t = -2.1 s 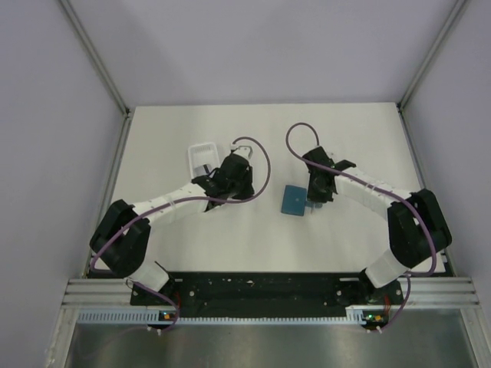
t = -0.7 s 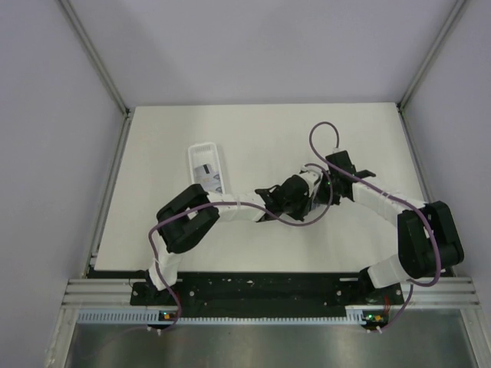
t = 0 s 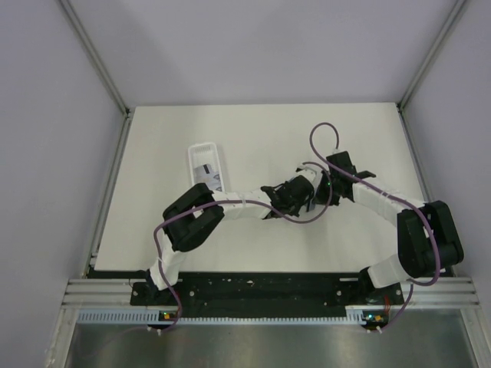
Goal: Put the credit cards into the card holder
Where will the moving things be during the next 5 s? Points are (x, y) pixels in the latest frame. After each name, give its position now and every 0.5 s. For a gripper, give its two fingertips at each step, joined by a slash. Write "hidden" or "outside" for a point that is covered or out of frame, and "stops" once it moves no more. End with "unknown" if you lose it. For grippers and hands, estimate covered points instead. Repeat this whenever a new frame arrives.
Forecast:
blue card holder: (302, 199) (298, 191) (294, 182) (293, 183) (293, 186) (290, 189) (288, 192) (285, 194) (282, 197) (279, 200) (276, 203)
grey credit card with black stripe: (316, 199) (313, 199) (309, 199) (308, 198) (308, 198) (305, 199) (301, 201) (298, 203) (294, 204) (290, 206) (286, 208)
robot's left gripper: (292, 204)/(292, 204) (285, 193)/(285, 193) (274, 170)/(274, 170) (284, 164)/(284, 164) (280, 179)/(280, 179) (276, 196)/(276, 196) (268, 212)/(268, 212) (259, 224)/(259, 224) (256, 224)/(256, 224) (260, 221)/(260, 221) (270, 226)/(270, 226)
robot's right gripper: (314, 202)/(314, 202) (313, 201)/(313, 201) (314, 201)/(314, 201) (314, 201)/(314, 201) (312, 200)/(312, 200) (308, 198)/(308, 198) (300, 213)/(300, 213) (310, 224)/(310, 224) (309, 223)/(309, 223) (305, 224)/(305, 224) (301, 224)/(301, 224)

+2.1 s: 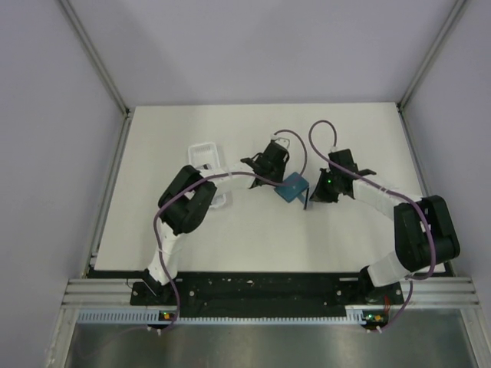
blue card holder: (292, 187) (289, 190) (287, 193) (284, 195) (281, 198) (278, 201) (276, 203) (273, 206) (270, 209) (267, 212) (264, 214)
grey credit card with black stripe: (308, 198) (304, 200) (300, 201) (296, 203) (293, 205) (289, 207) (285, 209) (281, 210) (278, 212) (274, 214) (270, 216)
robot's left gripper: (279, 182)/(279, 182) (276, 202)/(276, 202) (266, 218)/(266, 218) (256, 224)/(256, 224) (255, 224)/(255, 224) (264, 221)/(264, 221) (271, 226)/(271, 226) (271, 226)/(271, 226) (271, 231)/(271, 231) (264, 233)/(264, 233) (237, 245)/(237, 245)
robot's right gripper: (311, 199)/(311, 199) (303, 200)/(303, 200) (302, 221)/(302, 221) (312, 222)/(312, 222) (307, 223)/(307, 223) (304, 225)/(304, 225) (300, 225)/(300, 225) (295, 220)/(295, 220) (284, 225)/(284, 225) (271, 224)/(271, 224) (262, 225)/(262, 225)

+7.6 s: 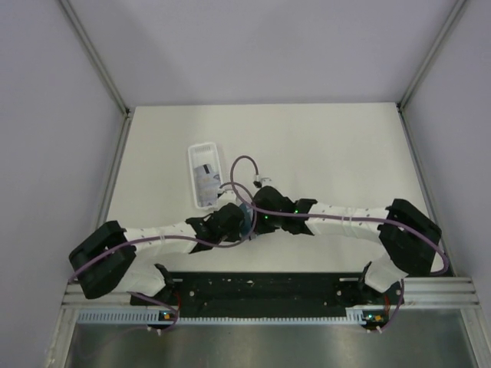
blue card holder: (249, 222) (264, 222) (271, 222) (269, 223) (266, 223) (268, 223) (272, 222) stops
grey credit card with black stripe: hidden hidden hidden hidden (269, 221) (276, 219) (283, 219) stops
robot's left gripper: (237, 231)/(237, 231) (258, 229)/(258, 229) (266, 231)/(266, 231) (250, 235)/(250, 235) (236, 241)/(236, 241) (243, 228)/(243, 228) (258, 221)/(258, 221) stops
robot's right gripper: (251, 228)/(251, 228) (267, 226)/(267, 226) (269, 227)/(269, 227) (262, 230)/(262, 230) (262, 224)/(262, 224) (281, 212)/(281, 212) (285, 218)/(285, 218) (292, 224)/(292, 224) (289, 221)/(289, 221) stops

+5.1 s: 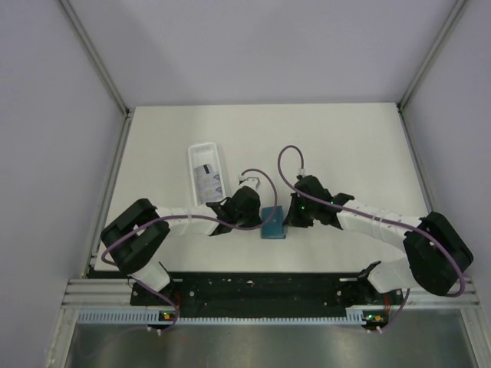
robot's left gripper: (259, 222)/(259, 222) (259, 222)/(259, 222) (260, 223)/(260, 223) (261, 224)/(261, 224) (256, 226)/(256, 226) (256, 226)/(256, 226) (256, 226)/(256, 226) (259, 225)/(259, 225) (259, 226)/(259, 226) (243, 230)/(243, 230) (262, 216)/(262, 216)
robot's right gripper: (285, 223)/(285, 223) (278, 223)/(278, 223) (269, 219)/(269, 219) (265, 220)/(265, 220) (269, 223)/(269, 223) (286, 223)/(286, 223) (287, 225)/(287, 225) (281, 225)/(281, 225) (276, 225)/(276, 225) stops

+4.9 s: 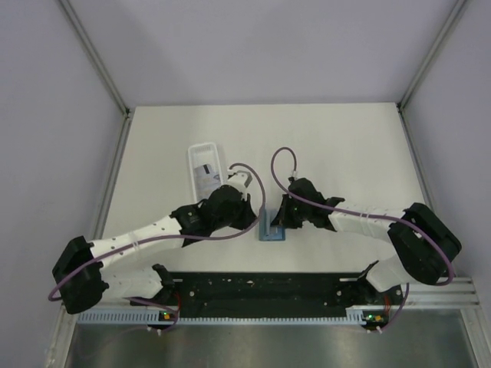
grey credit card with black stripe: (275, 223) hidden hidden hidden hidden hidden hidden (276, 224) (276, 223) (273, 220) (262, 218)
robot's left gripper: (255, 218)/(255, 218) (276, 234)/(276, 234) (269, 233)/(269, 233) (263, 229)/(263, 229) (261, 230)/(261, 230) (256, 229)/(256, 229) (239, 221)/(239, 221) (235, 211)/(235, 211) (235, 211)/(235, 211) (234, 211)/(234, 211) (230, 212)/(230, 212)
robot's right gripper: (273, 224)/(273, 224) (273, 225)/(273, 225) (273, 224)/(273, 224) (273, 225)/(273, 225) (274, 225)/(274, 225) (278, 225)/(278, 225) (279, 225)/(279, 225) (279, 225)/(279, 225) (277, 225)/(277, 225) (268, 219)/(268, 219) (258, 221)/(258, 221)

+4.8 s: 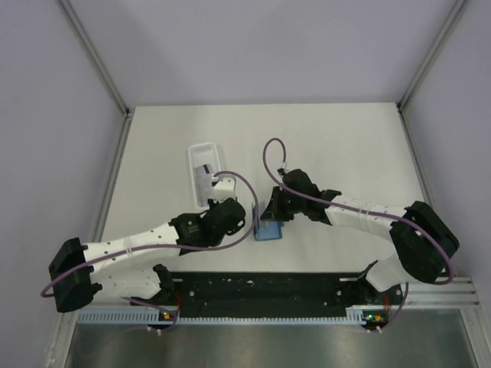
blue card holder: (268, 223) (260, 225) (257, 225) (249, 227) (240, 230) (239, 231) (237, 231) (236, 232) (236, 232) (234, 233) (232, 235)
grey credit card with black stripe: (266, 217) (258, 218) (254, 219) hidden hidden hidden hidden hidden hidden hidden hidden
robot's left gripper: (232, 211)/(232, 211) (230, 215)/(230, 215) (228, 226)/(228, 226) (217, 233)/(217, 233) (209, 232)/(209, 232) (219, 216)/(219, 216) (224, 215)/(224, 215) (224, 219)/(224, 219) (222, 226)/(222, 226) (219, 232)/(219, 232) (218, 237)/(218, 237)
robot's right gripper: (261, 218)/(261, 218) (252, 221)/(252, 221) (248, 222)/(248, 222) (241, 226)/(241, 226) (234, 232)/(234, 232) (232, 231)/(233, 231) (227, 225)/(227, 225) (226, 226)/(226, 226) (227, 229)/(227, 229) (230, 231)/(230, 231) (238, 237)/(238, 237)

